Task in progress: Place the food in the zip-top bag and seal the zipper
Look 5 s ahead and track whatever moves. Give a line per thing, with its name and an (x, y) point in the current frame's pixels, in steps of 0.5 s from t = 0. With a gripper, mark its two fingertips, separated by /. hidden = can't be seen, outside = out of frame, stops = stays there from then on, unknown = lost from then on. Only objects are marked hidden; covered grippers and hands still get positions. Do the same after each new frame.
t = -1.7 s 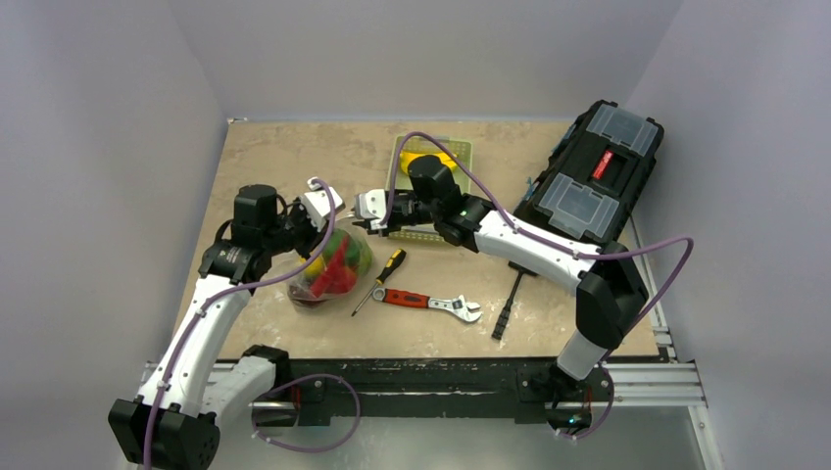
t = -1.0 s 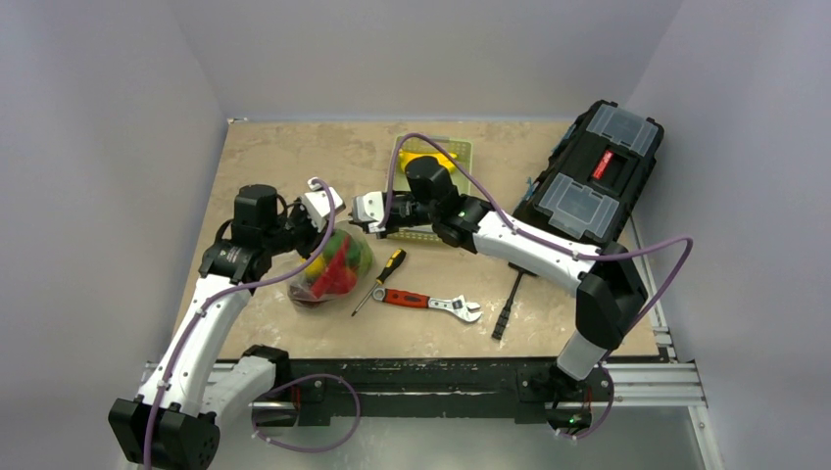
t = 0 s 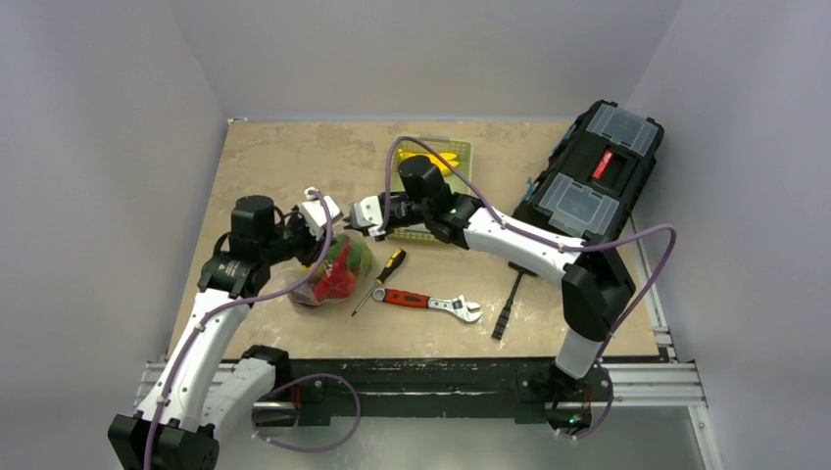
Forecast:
robot's left gripper: (330, 231)/(336, 238) (335, 229)/(335, 229) (337, 230)/(337, 230) (337, 230)/(338, 230) (338, 230)/(338, 231) (338, 233)/(338, 233) (342, 238)/(342, 239) (343, 243)/(343, 243) (341, 232)/(347, 241) (348, 238)/(349, 239) (349, 238)/(349, 239)

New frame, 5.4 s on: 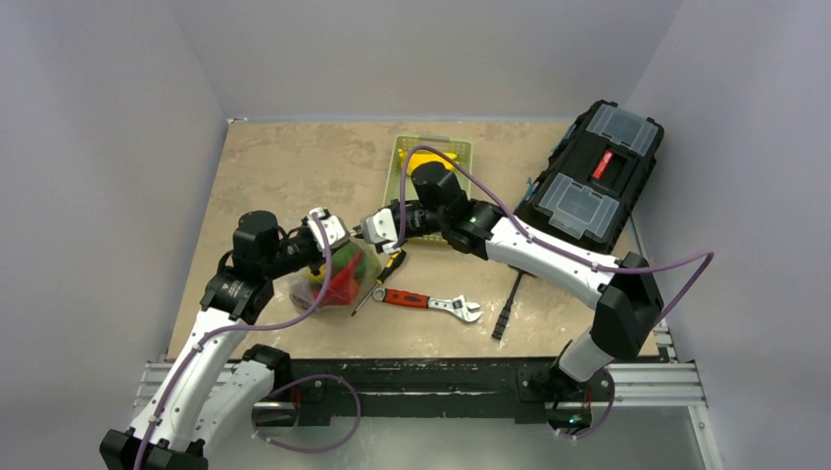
robot's right gripper: (355, 234)/(354, 229) (353, 237)/(352, 233) (346, 239)/(345, 236) (346, 248)/(344, 245) (343, 254)/(336, 242) (369, 267)/(364, 222) (368, 239)/(369, 218) (364, 244)/(363, 233) (359, 238)/(358, 234) stops

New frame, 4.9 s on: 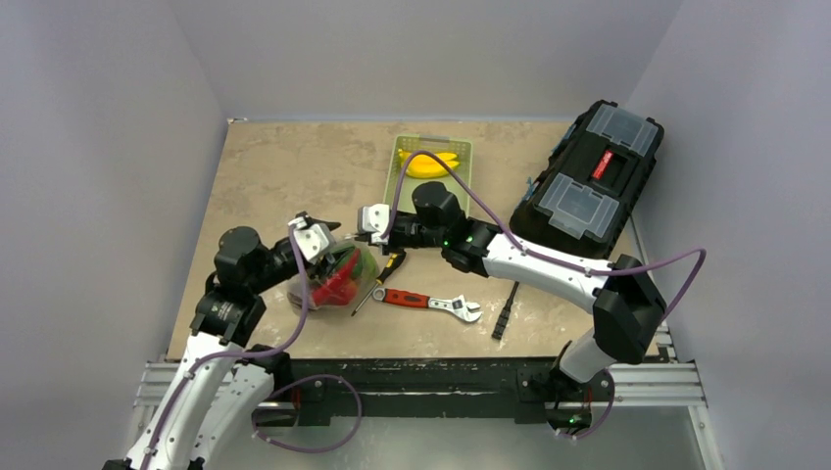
clear zip-top bag of toy food: (336, 275) (335, 275) (334, 273) (328, 275) (321, 277) (317, 278) (319, 278) (320, 279) (321, 271) (320, 263) (318, 269)
robot's left gripper: (342, 225)/(353, 245) (347, 230)/(351, 237) (343, 229)/(344, 231) (320, 225)/(321, 226) (301, 248)/(302, 249) (304, 245)/(306, 246) (315, 241)/(316, 241) (321, 241)/(322, 242) (312, 234)/(313, 234) (306, 236)/(308, 237) (298, 262)/(299, 263)
robot's right gripper: (355, 237)/(355, 235) (355, 236)/(355, 234) (348, 227)/(348, 225) (334, 214)/(335, 212) (351, 165)/(352, 164) (345, 217)/(356, 174) (331, 236)/(330, 204) (327, 229)/(326, 213) (317, 214)/(317, 212) (324, 189)/(325, 187) (364, 143)/(365, 142)

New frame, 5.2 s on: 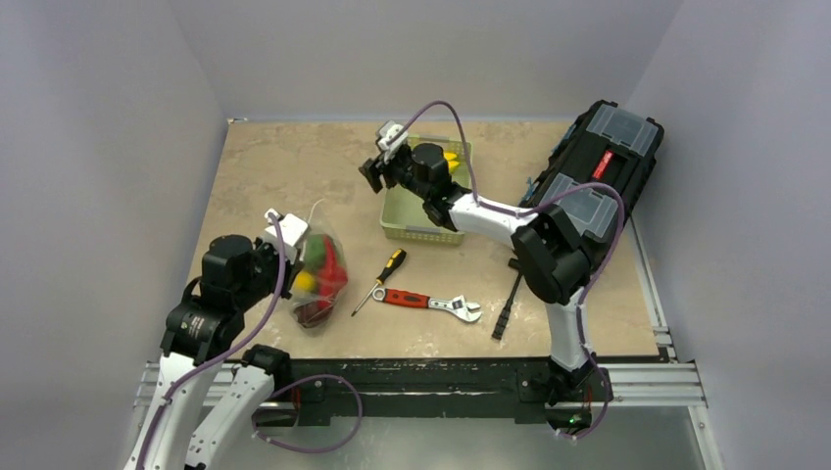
clear zip-top bag of toy food: (317, 273) (323, 270) (326, 278) (330, 278) (333, 280) (328, 277) (329, 268) (337, 246) (328, 236) (301, 230) (288, 232)
robot's left gripper: (301, 261)/(303, 261) (317, 256)/(318, 257) (321, 256)/(326, 261) (305, 245)/(327, 261) (312, 247)/(329, 263) (320, 253)/(321, 255) (312, 249)/(313, 250) (307, 257)/(309, 259) (265, 243)/(300, 254) (222, 232)/(272, 233) (225, 242)/(274, 244)
robot's right gripper: (358, 168)/(377, 149) (345, 233)/(339, 188) (330, 250)/(322, 233) (328, 246)/(327, 244) (327, 243)/(327, 242) (325, 237)/(325, 235) (336, 211)/(336, 209) (356, 183)/(357, 181) (346, 162)/(347, 161) (284, 150)/(285, 149) (313, 214)/(315, 211)

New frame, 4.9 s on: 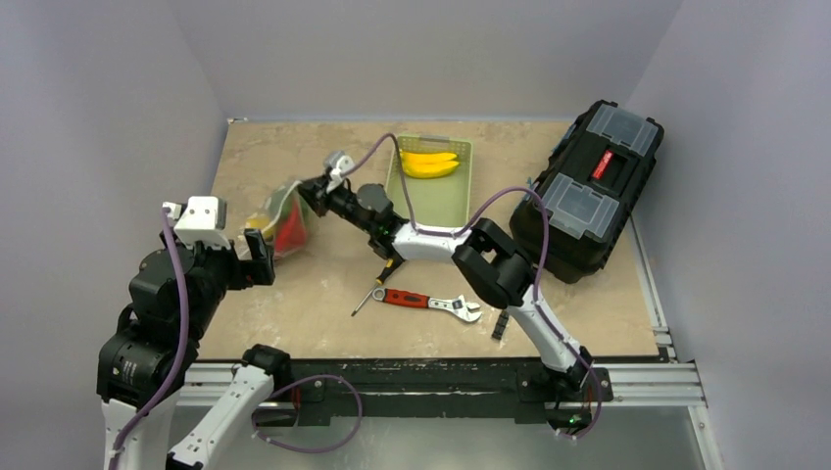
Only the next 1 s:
clear zip-top bag of toy food: (279, 225) (302, 244) (314, 254)
robot's left gripper: (223, 241)/(272, 242) (232, 246)/(279, 247) (238, 250)/(284, 252)
robot's right gripper: (293, 185)/(294, 183) (344, 239)/(354, 220) (383, 249)/(412, 220)

